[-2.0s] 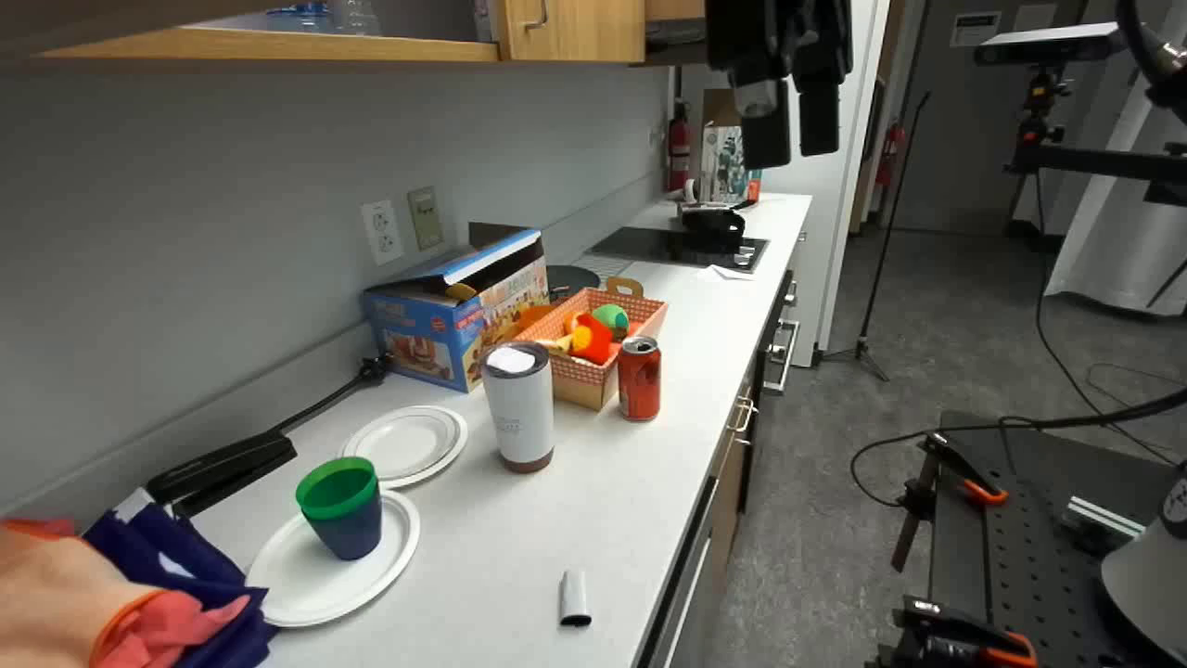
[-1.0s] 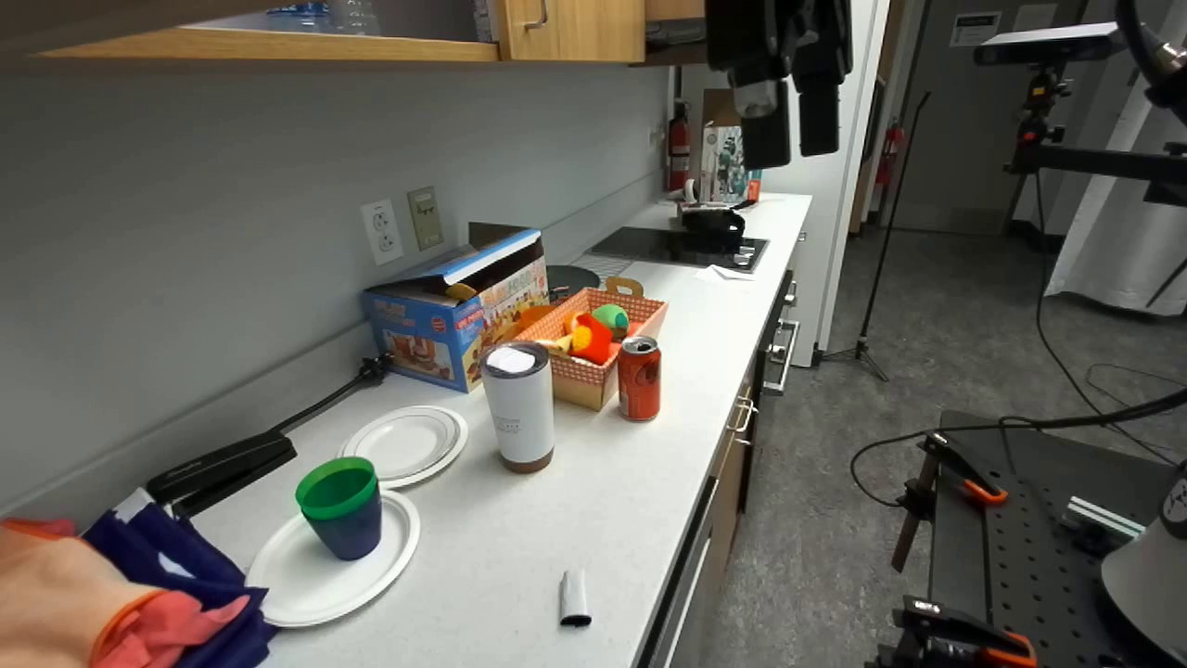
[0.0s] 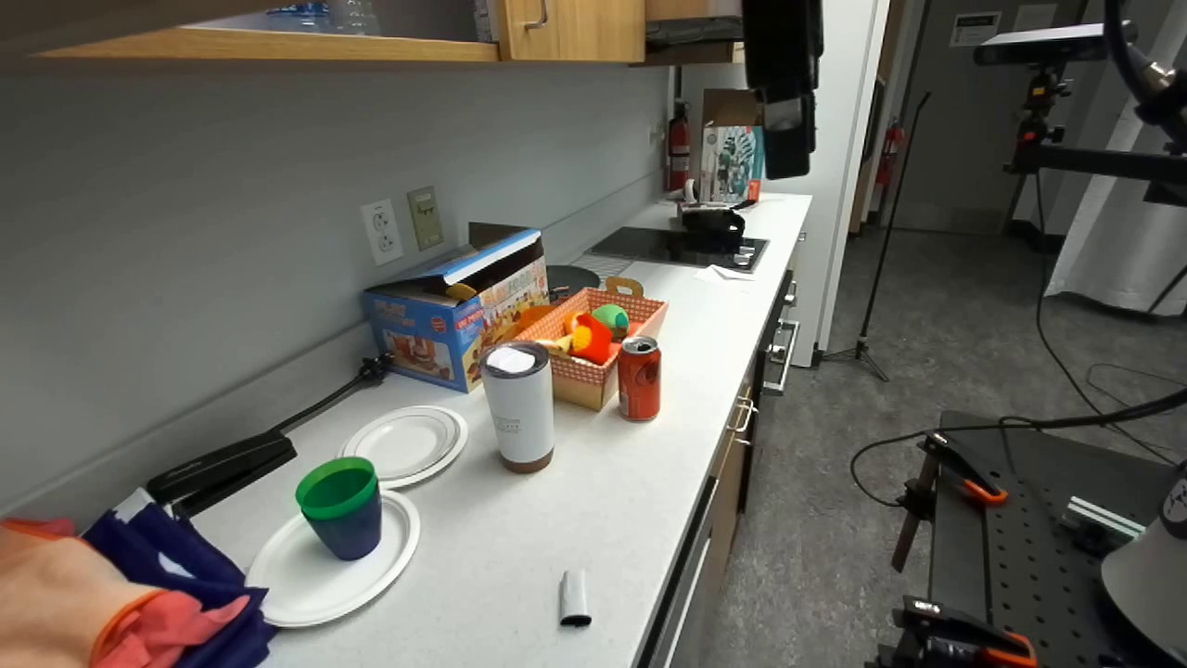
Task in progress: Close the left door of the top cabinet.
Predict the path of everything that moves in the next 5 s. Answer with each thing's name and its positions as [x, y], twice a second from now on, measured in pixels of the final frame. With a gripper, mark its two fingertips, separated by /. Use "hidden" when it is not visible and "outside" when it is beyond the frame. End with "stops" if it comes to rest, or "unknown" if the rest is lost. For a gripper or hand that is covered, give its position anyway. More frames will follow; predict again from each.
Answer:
gripper: [796, 150]/[786, 175] [793, 154]/[789, 179] [799, 162]/[814, 189] [797, 162]/[815, 190] [796, 162]/[814, 190] [720, 161]/[744, 188] [618, 168]/[655, 190] [598, 175]/[697, 150] [606, 192]/[729, 152] [607, 196]/[737, 156] [594, 327]/[799, 311]

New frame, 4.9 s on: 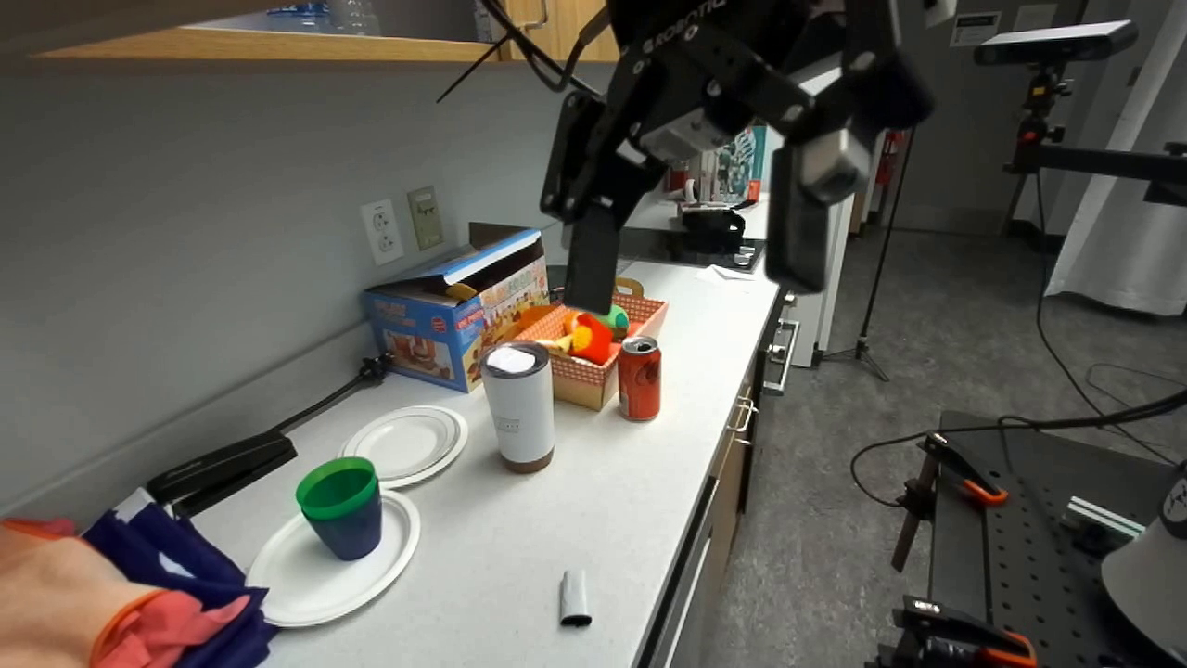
wooden cabinet door: [93, 19] [82, 19] [48, 20] [37, 20] [33, 20] [33, 20] [30, 20] [20, 21] [7, 25] hidden hidden
gripper: [601, 310]/[788, 292] [513, 367]/[967, 347] [403, 203]/outside [404, 112]/outside [688, 89]/outside outside outside outside stops

